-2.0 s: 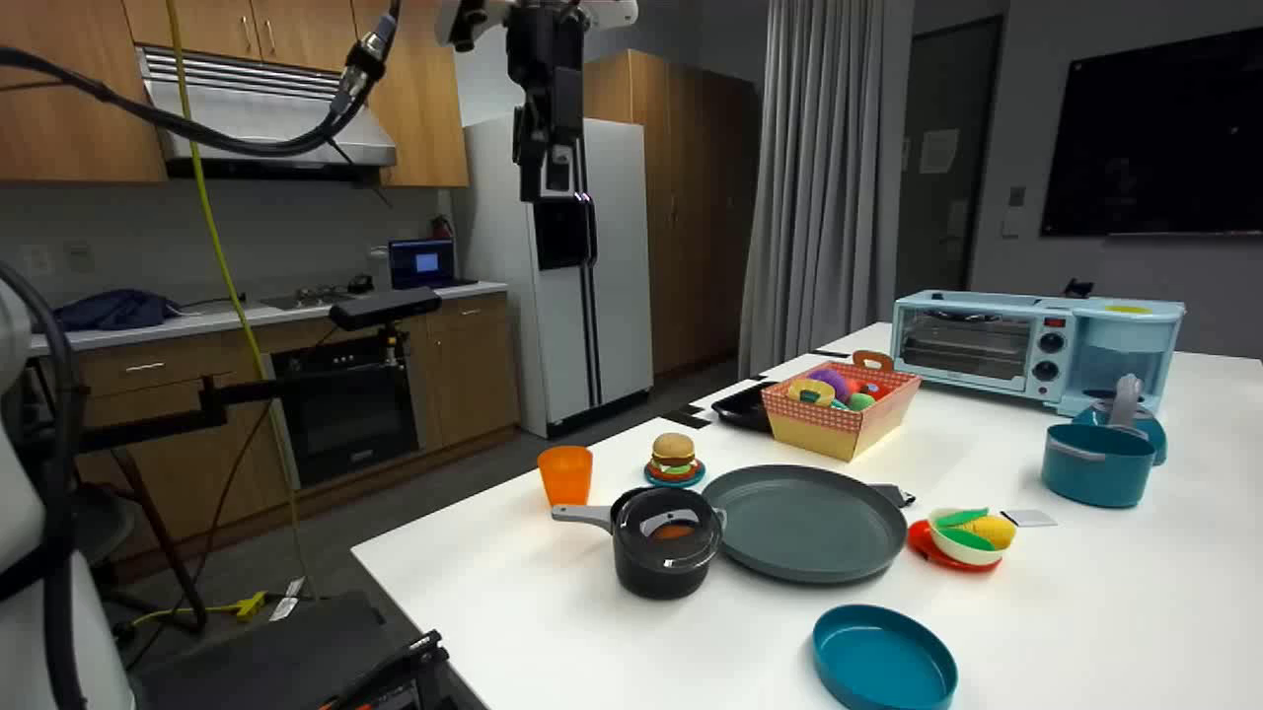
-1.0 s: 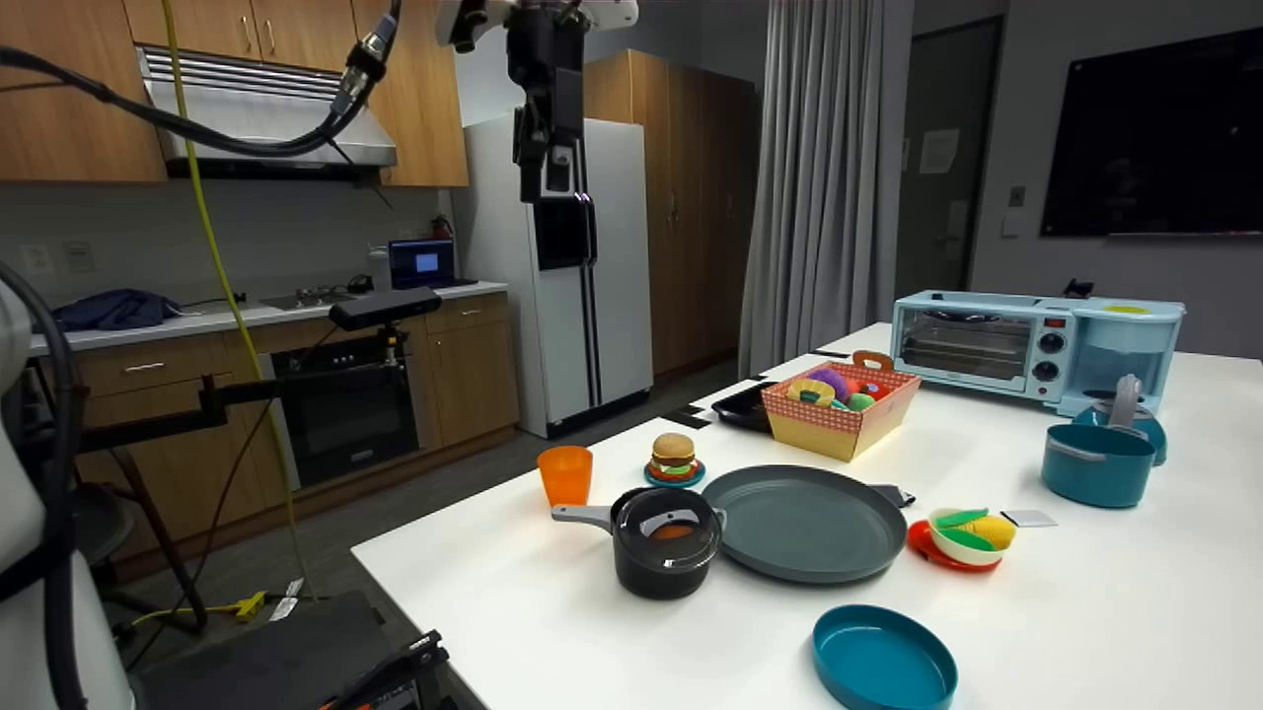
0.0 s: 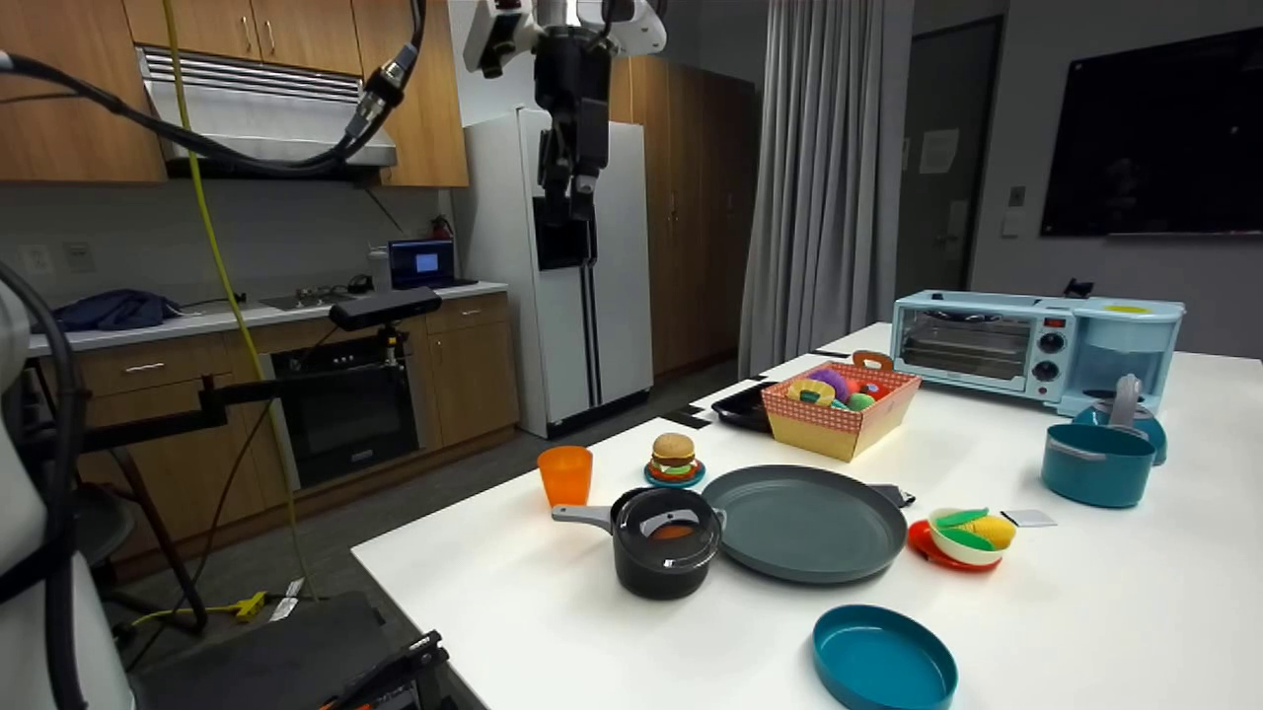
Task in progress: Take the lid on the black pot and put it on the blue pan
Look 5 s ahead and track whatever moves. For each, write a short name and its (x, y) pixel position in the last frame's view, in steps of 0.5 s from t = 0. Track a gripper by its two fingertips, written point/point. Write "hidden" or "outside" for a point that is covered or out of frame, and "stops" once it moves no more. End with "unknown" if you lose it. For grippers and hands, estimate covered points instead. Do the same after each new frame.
black robot gripper: (555, 223)/(580, 217) (564, 269)/(585, 278) (584, 325)/(602, 348) (625, 374)/(646, 410) (643, 399)/(666, 442) (644, 415)/(669, 459) (645, 437)/(678, 483) (661, 450)/(699, 496) (668, 461)/(706, 506) (658, 482)/(694, 528) (655, 508)/(673, 528)

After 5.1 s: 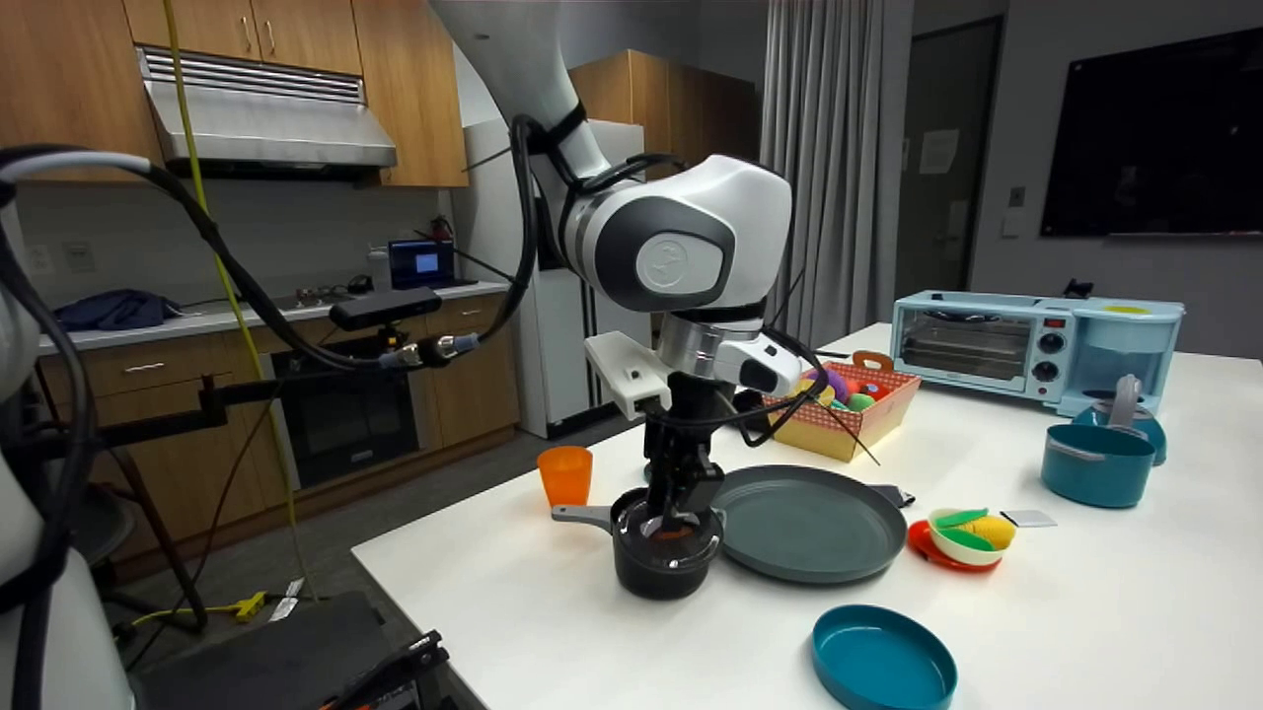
transparent dark pot lid: (665, 527) (670, 521) (712, 527) (779, 521) (820, 548) (846, 587) (858, 614) (866, 622) (874, 628) (882, 634) (882, 645)
black robot gripper: (655, 515)/(667, 525) (662, 505)/(672, 513) (705, 509)/(714, 519) (769, 507)/(779, 517) (810, 532)/(819, 543) (836, 568)/(844, 580) (849, 594)/(857, 606) (856, 602)/(864, 614) (863, 607)/(871, 620) (871, 612)/(878, 626) (872, 619)/(880, 636)

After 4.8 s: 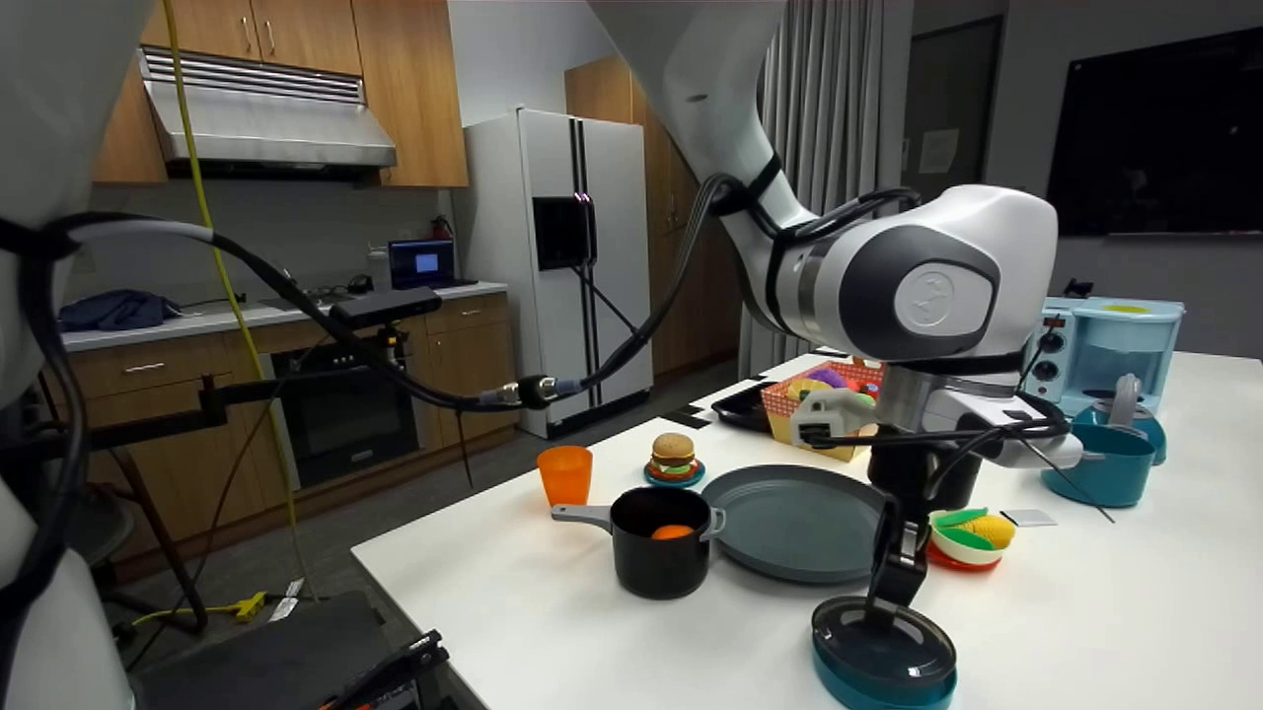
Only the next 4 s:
black robot gripper: (872, 619)/(880, 633) (872, 618)/(880, 641) (875, 600)/(883, 643) (874, 568)/(882, 623) (851, 515)/(868, 564) (795, 464)/(829, 504) (751, 431)/(795, 464) (723, 424)/(770, 455) (696, 417)/(744, 445)

